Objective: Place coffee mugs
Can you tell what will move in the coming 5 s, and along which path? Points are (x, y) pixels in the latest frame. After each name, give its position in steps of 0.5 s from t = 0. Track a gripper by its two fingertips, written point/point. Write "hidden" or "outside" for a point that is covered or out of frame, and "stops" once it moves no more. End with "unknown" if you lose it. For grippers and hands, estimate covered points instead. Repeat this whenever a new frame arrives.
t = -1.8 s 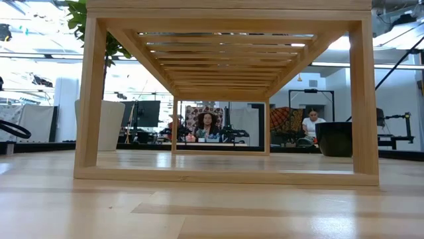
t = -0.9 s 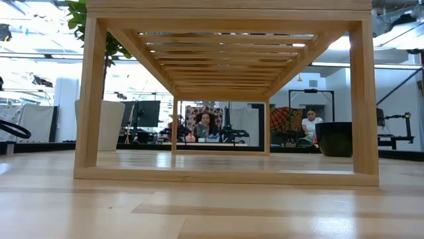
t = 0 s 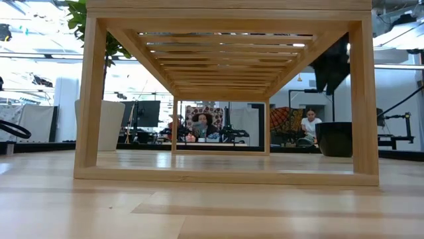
right gripper: (319, 92)/(329, 95) (328, 135)/(336, 137) (343, 141)/(354, 141) outside outside outside outside outside outside outside outside

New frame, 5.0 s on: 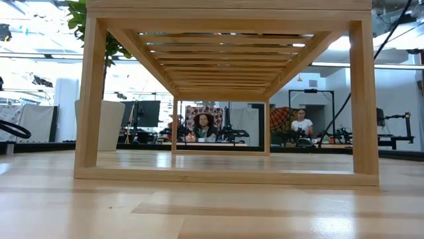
left gripper: outside outside outside outside (89, 49)/(111, 23) (85, 76)/(109, 48) (81, 98)/(110, 65) stops
right gripper: outside outside outside outside outside outside outside outside (354, 13)/(365, 39) (344, 35)/(358, 60) (331, 62)/(358, 77)

